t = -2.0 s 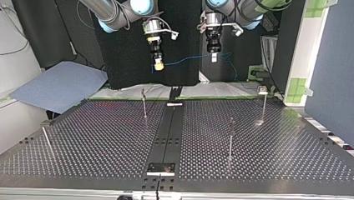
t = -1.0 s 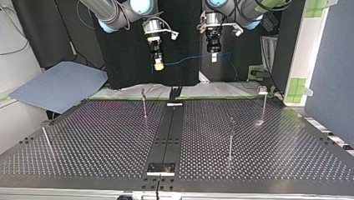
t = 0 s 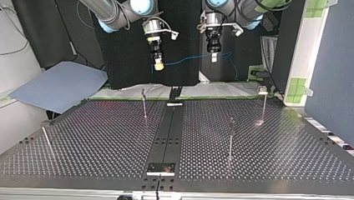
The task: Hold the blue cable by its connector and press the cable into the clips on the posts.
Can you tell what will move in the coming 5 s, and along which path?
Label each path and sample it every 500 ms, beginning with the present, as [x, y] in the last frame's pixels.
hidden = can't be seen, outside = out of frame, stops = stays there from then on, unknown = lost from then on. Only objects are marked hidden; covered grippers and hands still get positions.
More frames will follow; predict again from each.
robot's left gripper: [214, 61] [214, 61] [214, 61] [214, 61] [214, 61] [214, 61] [214, 61] [214, 61] [214, 56] [214, 54] [214, 52]

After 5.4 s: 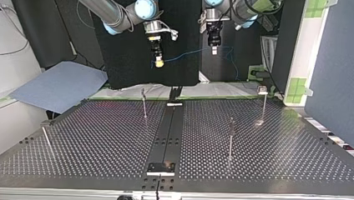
blue cable: [209, 50] [211, 57] [212, 64] [216, 72] [220, 81] [222, 86] [225, 90] [227, 95] [229, 100] [228, 106] [228, 110]
robot's left gripper: [215, 53] [218, 56] [221, 69] [230, 79] [239, 88] [246, 100] [249, 96] [247, 100] [253, 108] [247, 113] [245, 116]
robot's right gripper: [160, 62] [163, 70] [164, 78] [164, 83] [166, 88] [167, 91] [174, 97] [177, 104] [177, 107] [175, 111] [177, 116]

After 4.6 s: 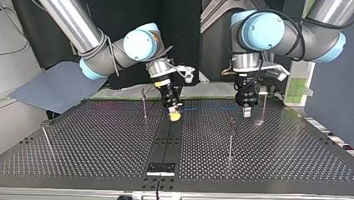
blue cable: [228, 108] [228, 110] [228, 113] [228, 115] [228, 120] [228, 126] [228, 127] [228, 128] [228, 127] [226, 123] [225, 120]
robot's left gripper: [247, 115] [245, 116] [244, 119] [245, 125] [245, 133] [249, 138] [248, 139] [255, 136] [251, 128] [248, 125] [242, 118]
robot's right gripper: [175, 113] [178, 117] [180, 119] [180, 121] [179, 123] [175, 128] [174, 128] [169, 130] [165, 131] [160, 133] [162, 132]

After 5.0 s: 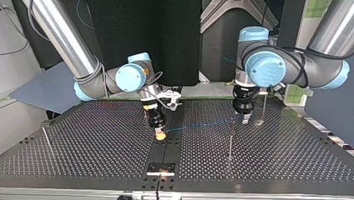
robot's left gripper: [242, 118] [241, 117] [236, 114] [235, 114] [234, 114] [226, 113] [225, 120] [225, 128] [221, 128] [219, 124] [216, 123]

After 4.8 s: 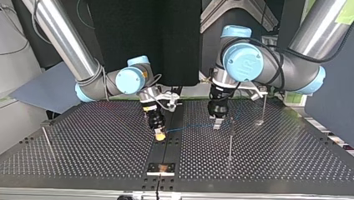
blue cable: [224, 122] [224, 122] [224, 122] [224, 122] [225, 124] [226, 125] [226, 127] [225, 127] [224, 125] [220, 121] [216, 118]
robot's left gripper: [215, 123] [209, 122] [204, 119] [206, 124] [207, 136] [212, 138] [215, 140] [212, 138] [208, 135] [194, 125] [184, 108]
robot's right gripper: [161, 133] [163, 132] [163, 133] [163, 133] [163, 133] [163, 132] [164, 132] [164, 132] [161, 132] [147, 123] [145, 111]

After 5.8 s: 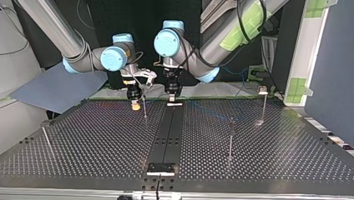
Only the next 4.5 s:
blue cable: [211, 113] [209, 111] [207, 109] [206, 108] [205, 105] [204, 101] [203, 102] [200, 104] stops
robot's left gripper: [172, 100] [166, 94] [162, 90] [162, 90] [163, 87] [164, 85] [158, 87] [154, 88] [150, 92] [151, 93]
robot's right gripper: [137, 104] [133, 96] [131, 87] [126, 82] [122, 82] [121, 83] [117, 85] [114, 88] [111, 91] [111, 92]

